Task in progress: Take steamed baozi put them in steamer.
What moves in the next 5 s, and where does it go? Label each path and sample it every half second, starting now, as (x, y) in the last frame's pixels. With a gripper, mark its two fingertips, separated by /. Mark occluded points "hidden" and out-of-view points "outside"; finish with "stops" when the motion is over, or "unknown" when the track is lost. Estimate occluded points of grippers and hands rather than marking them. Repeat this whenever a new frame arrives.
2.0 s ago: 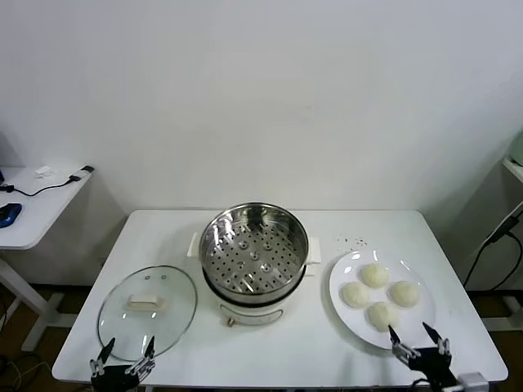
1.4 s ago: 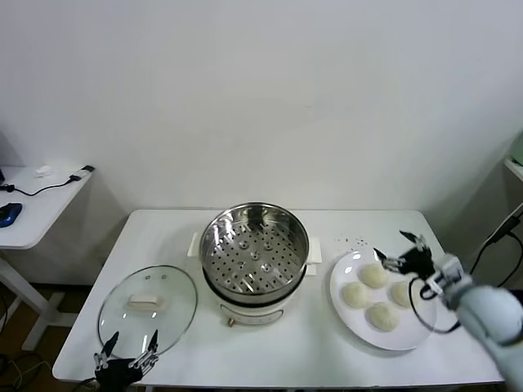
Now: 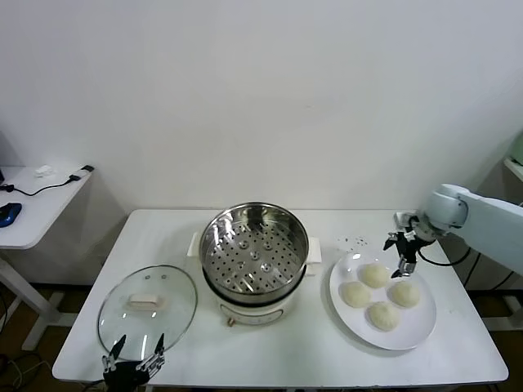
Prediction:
white baozi: (373, 275) (373, 275) (373, 275) (355, 261) (311, 227) (277, 225) (267, 232) (261, 234) stops
left gripper: (126, 335)/(163, 333) (129, 336)/(167, 334) (132, 336)/(170, 335) (136, 335)/(175, 335) (142, 334)/(180, 334) (145, 334)/(183, 335) (147, 334)/(184, 335) (146, 332)/(183, 333) (144, 329)/(181, 330) (142, 327)/(179, 327) (139, 327)/(177, 327)
right gripper: (383, 250)/(391, 278) (378, 261)/(383, 287) (373, 262)/(376, 286) (353, 250)/(358, 270) (304, 216)/(319, 235) (266, 218)/(290, 232) (256, 227)/(280, 233) (254, 226)/(278, 232) (276, 204)/(302, 218) (302, 197)/(328, 219) (346, 248)/(360, 277)

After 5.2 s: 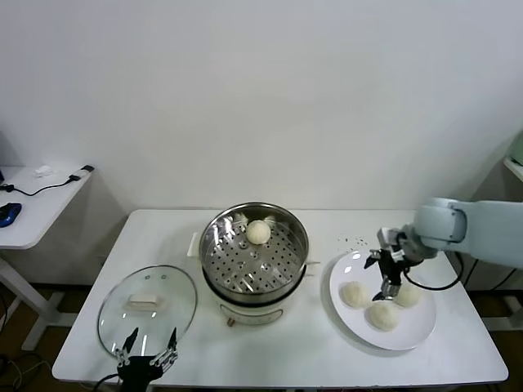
white baozi: (355, 294) (355, 294) (354, 292) (355, 280) (334, 234) (284, 221) (236, 240) (233, 245) (230, 250) stops
right gripper: (364, 268)/(373, 300) (358, 275)/(363, 305) (355, 278)/(358, 303) (355, 268)/(359, 292) (335, 221)/(338, 246) (286, 209)/(289, 234) (239, 228)/(242, 253) (238, 225)/(243, 251) (237, 221)/(243, 249) (304, 213)/(311, 245) (370, 251)/(378, 284)

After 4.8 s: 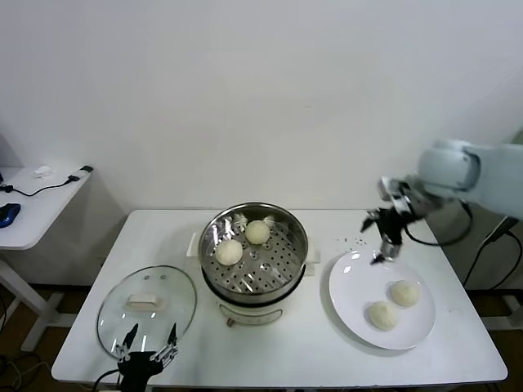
white baozi: (383, 315) (383, 315) (383, 315) (382, 315) (381, 291) (345, 267) (286, 250) (259, 268) (250, 280) stops
right gripper: (361, 231)/(370, 264) (383, 281)/(389, 314) (383, 294)/(387, 326) (382, 300)/(385, 328) (380, 278)/(384, 304) (339, 256)/(352, 277) (274, 241)/(300, 257) (245, 260)/(274, 269) (233, 274)/(267, 280) (238, 257)/(273, 263) (316, 199)/(349, 217)

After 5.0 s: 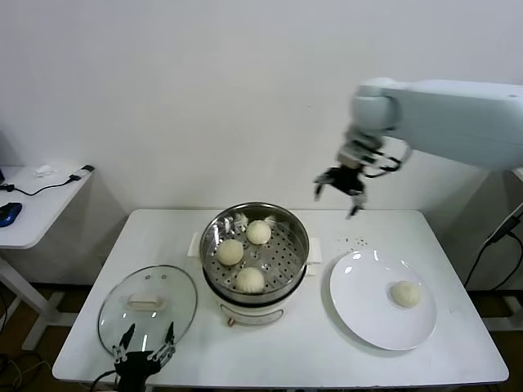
white baozi: (404, 293) (404, 293) (404, 293) (404, 293) (402, 288) (391, 262) (331, 219) (302, 227) (285, 249) (280, 256) (280, 256)
left gripper: (134, 323)/(172, 322) (130, 326)/(168, 324) (127, 328)/(165, 325) (128, 329)/(167, 326) (129, 329)/(167, 326) (132, 327)/(171, 324) (133, 324)/(172, 322) (132, 323)/(170, 321) (130, 323)/(168, 320) (128, 323)/(166, 320) (121, 322)/(160, 318)
right gripper: (316, 199)/(349, 217) (366, 236)/(387, 261) (406, 268)/(417, 298) (406, 279)/(414, 308) (401, 275)/(408, 301) (389, 251)/(394, 275) (332, 206)/(335, 232) (304, 215)/(306, 239) (287, 239)/(287, 260) (282, 238)/(284, 268) (281, 200)/(288, 230)

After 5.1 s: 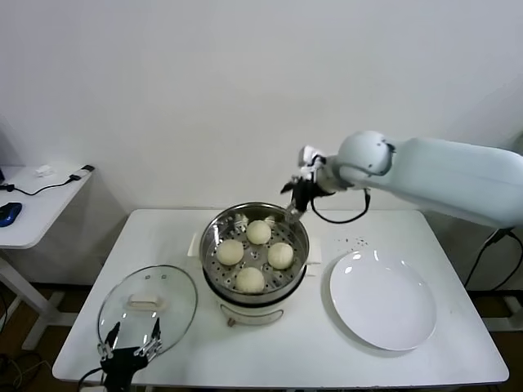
glass lid with white handle: (148, 313) (148, 313) (148, 313) (148, 313) (148, 313) (148, 313) (148, 313) (148, 313) (148, 313) (146, 312) (132, 302)
left gripper: (119, 322)/(159, 318) (101, 318)/(147, 308) (83, 314)/(135, 298) (60, 313)/(120, 293) (73, 304)/(114, 303) (102, 299)/(122, 314) (116, 295)/(130, 312) (125, 286)/(136, 305) (133, 283)/(139, 301) (135, 288)/(136, 301) (121, 279)/(122, 289)
right gripper: (281, 193)/(288, 222) (326, 206)/(343, 219) (370, 219)/(397, 217) (395, 275)/(426, 272) (393, 299)/(425, 299) (393, 306)/(426, 308) (395, 308)/(429, 311) stops

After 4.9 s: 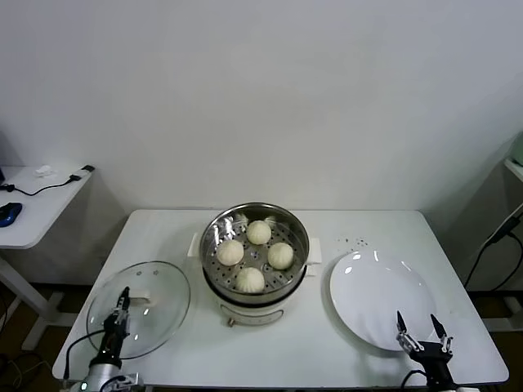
glass lid with white handle: (138, 310) (107, 273) (150, 248) (209, 242) (230, 243) (241, 245) (252, 248) stops
left gripper: (128, 287)/(129, 297) (92, 247)/(95, 258) (133, 219)/(136, 229) (195, 211)/(198, 223) (217, 212)/(220, 224) (230, 216)/(232, 227) (242, 219)/(244, 230) (244, 216)/(245, 233) (244, 213)/(250, 236) (227, 214)/(251, 235) (201, 215)/(238, 230)
right gripper: (398, 310)/(431, 314) (399, 309)/(432, 312) (391, 307)/(426, 309) (391, 304)/(424, 306) (393, 304)/(426, 306) (395, 304)/(429, 307) (397, 305)/(432, 308) (397, 305)/(431, 307) (395, 304)/(429, 306) (392, 302)/(426, 303) (390, 299)/(424, 301)

